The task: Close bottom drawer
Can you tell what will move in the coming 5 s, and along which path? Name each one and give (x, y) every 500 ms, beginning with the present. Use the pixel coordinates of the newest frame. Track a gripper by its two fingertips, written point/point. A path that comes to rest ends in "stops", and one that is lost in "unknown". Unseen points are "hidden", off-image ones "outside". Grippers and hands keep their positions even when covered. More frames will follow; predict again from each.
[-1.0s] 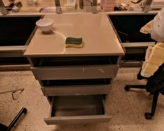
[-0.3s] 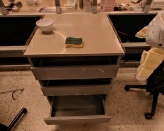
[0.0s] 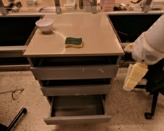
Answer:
robot gripper with yellow fingers: (124, 50)/(127, 89) (109, 69)/(111, 105) (101, 78)/(104, 115) (96, 85)/(99, 119) (89, 97)/(90, 128) (88, 101)/(89, 129) (87, 105)/(87, 130) (85, 111)/(86, 130) (84, 117)/(85, 130) (83, 118)/(84, 130) (81, 121)/(83, 130)

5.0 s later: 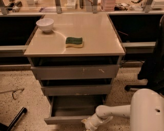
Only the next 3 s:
gray drawer: (78, 110) (78, 110) (78, 110) (78, 109) (78, 105) (78, 101) (78, 100)
robot gripper with yellow fingers: (81, 121)/(83, 130) (80, 122)/(81, 130) (80, 122)/(80, 130) (78, 119)/(78, 130) (75, 113)/(74, 130) (73, 112)/(73, 130) (69, 108)/(70, 127)

